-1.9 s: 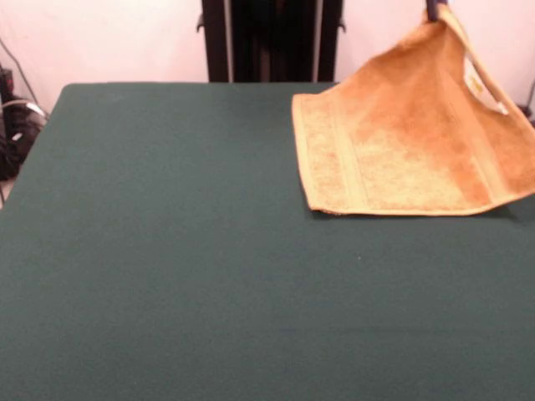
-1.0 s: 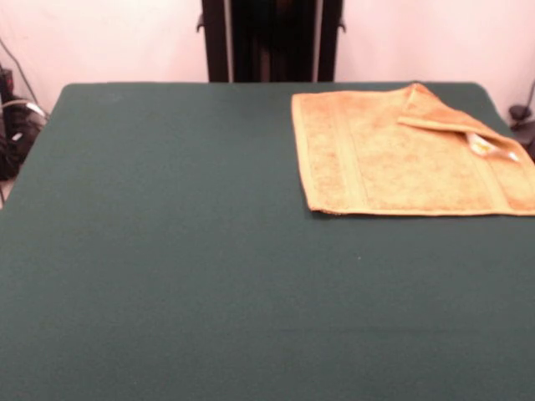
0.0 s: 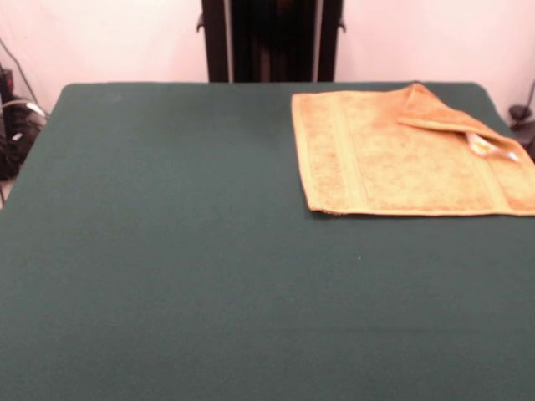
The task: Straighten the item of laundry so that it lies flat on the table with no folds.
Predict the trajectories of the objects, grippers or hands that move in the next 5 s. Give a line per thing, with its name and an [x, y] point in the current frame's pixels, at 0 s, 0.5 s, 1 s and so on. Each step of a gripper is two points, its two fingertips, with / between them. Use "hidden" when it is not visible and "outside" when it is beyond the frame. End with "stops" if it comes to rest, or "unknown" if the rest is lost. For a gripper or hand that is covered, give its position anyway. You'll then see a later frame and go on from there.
red and black robot gripper: outside outside [348, 23]/[357, 23] [356, 27]/[365, 27] [369, 33]/[379, 32] [380, 41]/[390, 40] [383, 57]/[392, 56] [377, 68]/[386, 67] [365, 74]/[374, 73] [361, 86]/[370, 85] [364, 97]/[374, 96]

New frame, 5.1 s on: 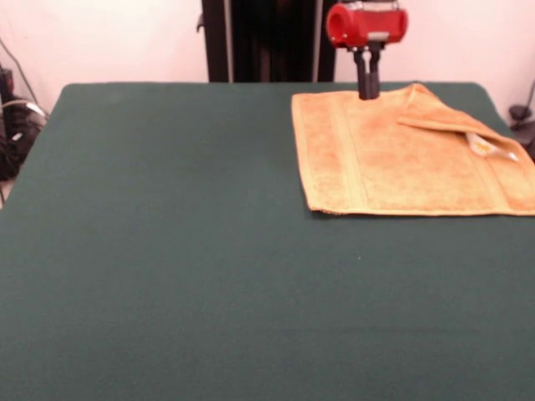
red and black robot gripper: [364, 99]/[374, 98] [385, 91]/[395, 89] [360, 104]/[370, 103] [346, 116]/[357, 115] [344, 130]/[355, 129] [340, 158]/[351, 157] [317, 174]/[326, 172] [301, 187]/[308, 184] [302, 193]/[309, 189] [305, 195]/[313, 191] [329, 194]/[338, 191]

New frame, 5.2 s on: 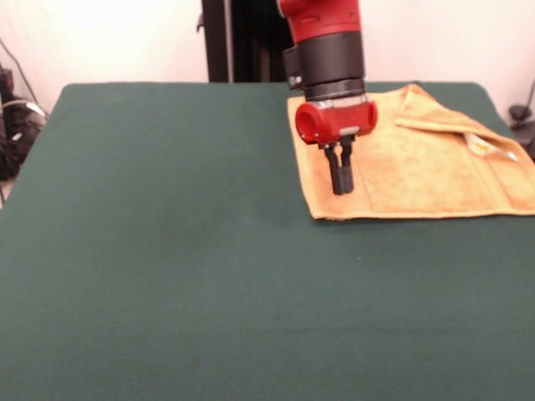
orange towel: [405, 158] [405, 158] [404, 159] [403, 161] [402, 163] [401, 165] [400, 166] [393, 179] [383, 201] [379, 213] [374, 221]
red and black robot gripper: [339, 194]/[349, 190] [333, 188]/[340, 185] [329, 190]/[334, 186] [329, 198]/[335, 193] [330, 203]/[335, 198] [330, 206]/[335, 200] [329, 208]/[334, 203] [320, 224]/[327, 218] [306, 249]/[316, 243] [302, 265]/[312, 258] [299, 276]/[309, 269]

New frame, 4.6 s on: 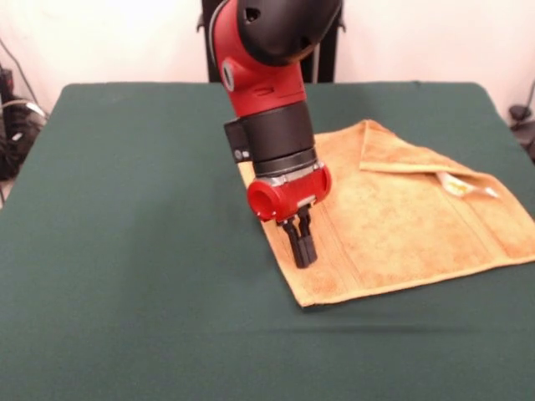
orange towel: [378, 214] [374, 223] stops
red and black robot gripper: [302, 267]/[312, 260] [299, 278]/[309, 271] [297, 285]/[307, 278] [309, 260]/[317, 255] [356, 207]/[361, 202] [379, 172]/[382, 167] [360, 166]/[366, 155] [340, 168]/[350, 153] [339, 167]/[351, 153] [343, 164]/[359, 152] [340, 164]/[357, 151]

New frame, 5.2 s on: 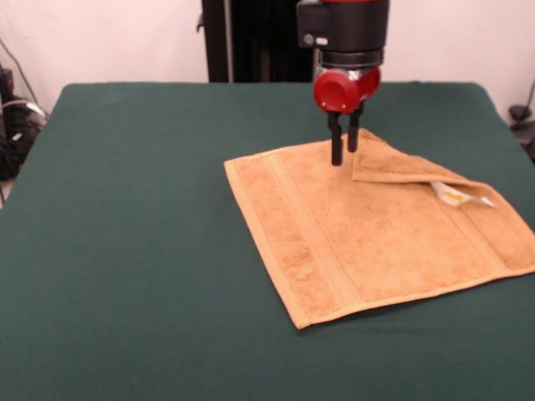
red and black robot gripper: [337, 165]/[352, 151] [333, 169]/[348, 155] [333, 180]/[349, 165] [342, 190]/[360, 172] [361, 191]/[379, 173] [369, 190]/[385, 170] [371, 188]/[383, 167] [375, 184]/[382, 169] [377, 178]/[381, 169] [378, 177]/[382, 167] [383, 170]/[385, 161]

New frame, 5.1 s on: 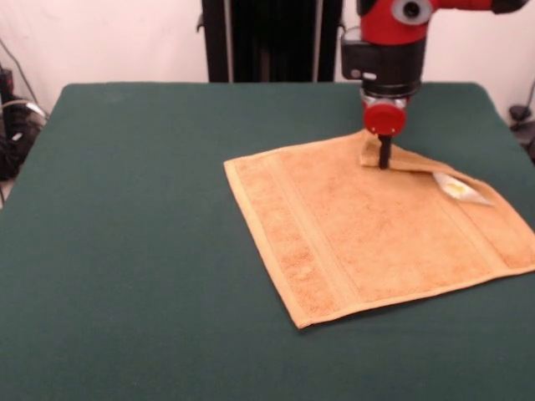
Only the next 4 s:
orange towel: [373, 225] [374, 223] [374, 222] [374, 219] [374, 217] [374, 208] [377, 197] [376, 203] [376, 203]
red and black robot gripper: [384, 168]/[386, 160] [391, 162]/[394, 154] [393, 153]/[396, 146] [392, 147]/[394, 140] [391, 139]/[394, 133] [396, 118]/[400, 112] [406, 94]/[411, 88] [388, 97]/[400, 89] [371, 102]/[384, 94]

